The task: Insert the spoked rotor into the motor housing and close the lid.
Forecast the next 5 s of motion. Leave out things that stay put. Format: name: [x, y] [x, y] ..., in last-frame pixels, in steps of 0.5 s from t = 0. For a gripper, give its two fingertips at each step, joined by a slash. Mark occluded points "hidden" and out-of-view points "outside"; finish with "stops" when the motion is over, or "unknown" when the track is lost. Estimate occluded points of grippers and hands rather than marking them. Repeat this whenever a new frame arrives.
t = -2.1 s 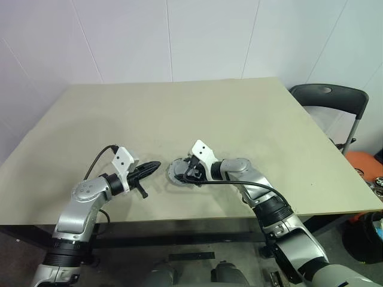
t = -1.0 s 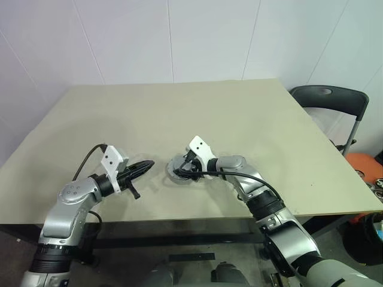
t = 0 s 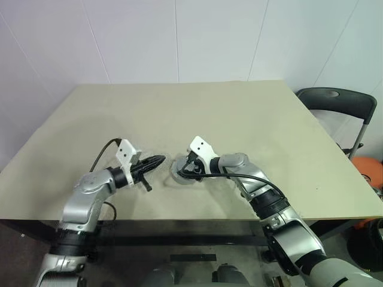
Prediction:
grey motor housing with lid: [186, 170] [186, 170] [187, 170] [187, 170] [186, 170] [186, 170] [180, 171] [169, 171] [163, 171] [161, 168] [165, 164]
left gripper: [165, 156]/[166, 158] [175, 159]/[175, 161] [182, 161]/[183, 163] [183, 160]/[183, 162] [182, 161]/[182, 163] [181, 161]/[182, 163] [181, 161]/[181, 163] [180, 158]/[180, 160] [174, 153]/[176, 155] [169, 146]/[170, 148] [151, 138]/[152, 141]
right gripper: [177, 173]/[187, 157] [177, 173]/[187, 157] [178, 173]/[188, 157] [180, 173]/[193, 157] [194, 169]/[204, 158] [196, 171]/[200, 167] [188, 166]/[192, 173] [175, 165]/[179, 176] [168, 169]/[174, 174] [167, 165]/[173, 171] [170, 159]/[176, 166]

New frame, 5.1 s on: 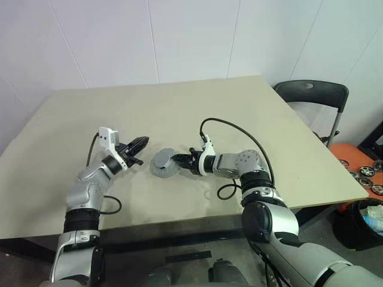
grey motor housing with lid: [165, 163] [166, 150] [160, 135] [159, 132] [158, 131] [156, 130] [156, 130] [149, 130] [125, 135] [99, 145] [98, 151]
left gripper: [148, 137]/[148, 139] [147, 139]/[144, 147] [148, 130]/[146, 144] [151, 131]/[150, 144] [152, 129]/[150, 143] [152, 127]/[151, 142] [152, 126]/[151, 141] [144, 126]/[144, 141] [120, 130]/[122, 144] [94, 139]/[97, 151] [97, 142]/[100, 155]
right gripper: [171, 157]/[177, 166] [172, 146]/[177, 154] [167, 132]/[172, 141] [166, 129]/[171, 139] [165, 129]/[170, 139] [164, 128]/[169, 138] [163, 125]/[169, 138] [161, 121]/[168, 137] [160, 122]/[166, 136] [159, 124]/[165, 137] [159, 125]/[165, 139]

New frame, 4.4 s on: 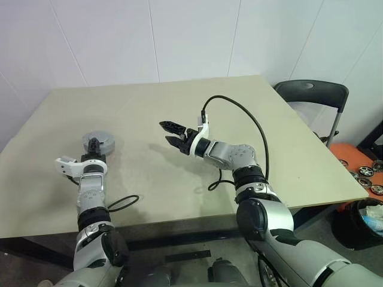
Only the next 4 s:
grey motor housing with lid: [99, 143] [98, 150] [96, 154] [94, 156] [104, 152] [105, 152] [112, 149] hidden hidden
left gripper: [94, 138]/[96, 151] [96, 141]/[99, 154] [92, 147]/[99, 160] [75, 151]/[92, 160] [100, 118]/[125, 119] [136, 138]/[154, 151] [135, 141]/[154, 155] [139, 138]/[157, 153] [142, 135]/[160, 150]
right gripper: [159, 123]/[165, 137] [159, 125]/[165, 139] [159, 126]/[166, 140] [161, 128]/[167, 139] [171, 135]/[176, 137] [189, 141]/[202, 128] [187, 150]/[199, 135] [189, 149]/[202, 134] [192, 147]/[205, 133]

